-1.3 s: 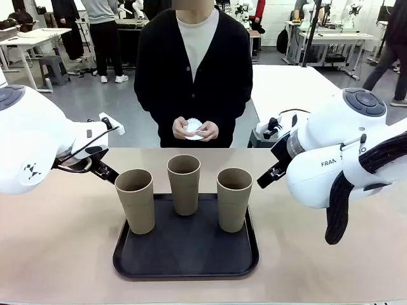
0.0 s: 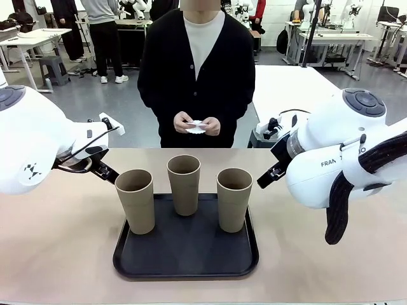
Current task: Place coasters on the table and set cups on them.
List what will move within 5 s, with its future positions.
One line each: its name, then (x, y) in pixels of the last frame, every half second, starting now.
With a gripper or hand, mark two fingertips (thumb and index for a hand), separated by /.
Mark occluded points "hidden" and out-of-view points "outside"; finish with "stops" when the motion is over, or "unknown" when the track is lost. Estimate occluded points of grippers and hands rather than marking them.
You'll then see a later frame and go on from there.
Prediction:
white scalloped coaster: (196, 125) (193, 126) (191, 126) (189, 126) (189, 126) (189, 125) (189, 124) (190, 124) (190, 123) (250, 147) (288, 170)
stack of white scalloped coasters: (196, 128) (193, 129) (190, 130) (188, 130) (188, 130) (188, 129) (188, 128) (188, 128) (186, 127) stops
hand on the left: (191, 121)/(194, 126) (188, 122)/(192, 127) (186, 123)/(190, 127) (183, 123)/(188, 128) (182, 122)/(188, 127) (182, 122)/(188, 126) (182, 121)/(187, 126) (182, 121)/(187, 126) (182, 121)/(185, 126) stops
hand on the right: (202, 122)/(200, 127) (200, 122)/(197, 128) (197, 122)/(195, 128) (195, 123)/(193, 128) (194, 121)/(192, 127) (195, 121)/(193, 126) (196, 120)/(193, 126) (197, 120)/(194, 125) (198, 119)/(195, 125) (257, 141)/(264, 145) (287, 166)/(302, 162)
robot's left gripper: (122, 187)/(101, 173) (99, 171)/(79, 154) (53, 188)/(36, 170) (60, 179)/(44, 166) (13, 131)/(20, 148) outside/(0, 165) outside outside stops
robot's right gripper: (281, 171)/(260, 185) (294, 167)/(271, 181) (346, 178)/(317, 199) (342, 174)/(312, 186) (397, 179)/(389, 160) outside outside outside stops

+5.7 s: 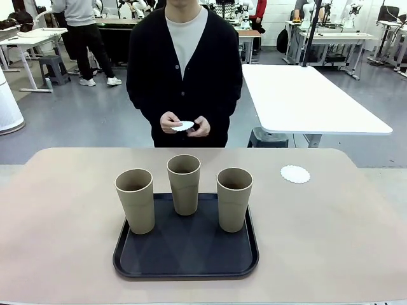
hand on the left: (178, 121)/(181, 125) (174, 122)/(177, 126) (172, 123)/(176, 126) (181, 122)/(184, 126) (185, 122)/(187, 126) (185, 121)/(187, 126) (186, 121)/(187, 126) (181, 121)/(183, 127) (175, 124)/(178, 129) (169, 123)/(180, 128) (173, 122)/(181, 129)
hand on the right: (195, 121)/(189, 134) (181, 124)/(184, 128) (179, 124)/(182, 129) (188, 124)/(190, 130) (192, 124)/(191, 130) (192, 124)/(190, 130) (193, 124)/(190, 130) (191, 124)/(187, 130) (189, 125)/(185, 130) stops
robot's right gripper: outside (367, 163)/(373, 150) (304, 149)/(300, 168) (299, 155)/(294, 178) (300, 158)/(295, 180) (292, 151)/(294, 175) (286, 174)/(291, 193) (275, 173)/(276, 194) (269, 181)/(270, 202) (268, 180)/(270, 202) (259, 186)/(264, 206)

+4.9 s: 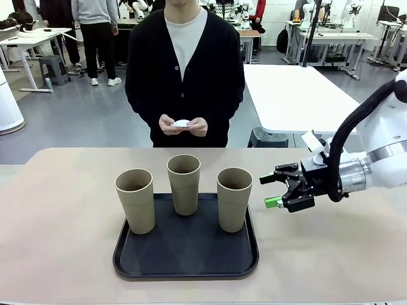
tan plastic cup: (233, 200) (233, 200) (233, 200) (233, 200) (233, 200) (233, 200) (233, 200) (233, 200) (233, 199) (235, 185) (237, 121)
robot's right gripper: (260, 183)/(265, 204) (256, 190)/(262, 211) (250, 189)/(255, 210) (244, 192)/(249, 214) (244, 190)/(247, 212) (240, 192)/(244, 212) (235, 195)/(238, 216) (228, 200)/(232, 221) (224, 205)/(226, 216) (225, 184)/(229, 201) (226, 131)/(229, 147)

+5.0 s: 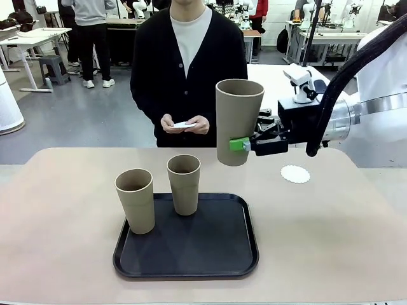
tan plastic cup: (237, 121) (237, 126) (266, 110) (319, 67) (346, 69) (340, 85) (335, 101) (329, 118) (317, 132) (310, 141) (308, 142)
robot's right gripper: (226, 131)/(229, 147) (228, 135)/(229, 150) (258, 117)/(263, 128) (307, 77)/(313, 86) (331, 81)/(336, 88) (327, 85)/(332, 92) (322, 95)/(329, 103) (316, 124)/(323, 132) (306, 137)/(312, 147) (298, 148)/(305, 157) (295, 149)/(301, 158)

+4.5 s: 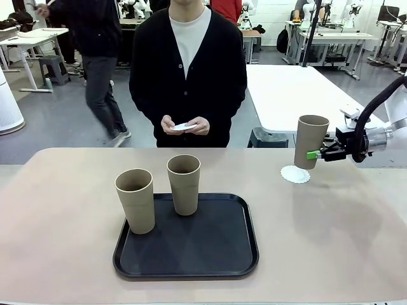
tan plastic cup: (310, 141) (308, 142) (307, 143) (305, 145) (304, 148) (302, 152) stops
robot's right gripper: (298, 148)/(305, 157) (295, 149)/(301, 158) (296, 149)/(302, 158) (294, 151)/(300, 162) (292, 153)/(299, 165) (291, 157)/(298, 169) (290, 159)/(297, 170) (291, 157)/(299, 169) (292, 158)/(299, 170) (296, 164)/(304, 175) (313, 157)/(319, 169)

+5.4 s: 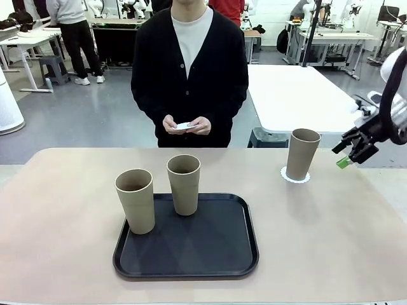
robot's right gripper: (333, 154)/(337, 167) (336, 143)/(334, 159) (341, 133)/(333, 150) (340, 135)/(333, 152) (340, 135)/(333, 152) (351, 140)/(339, 153) (391, 156)/(364, 157) (392, 147)/(376, 134) outside outside outside

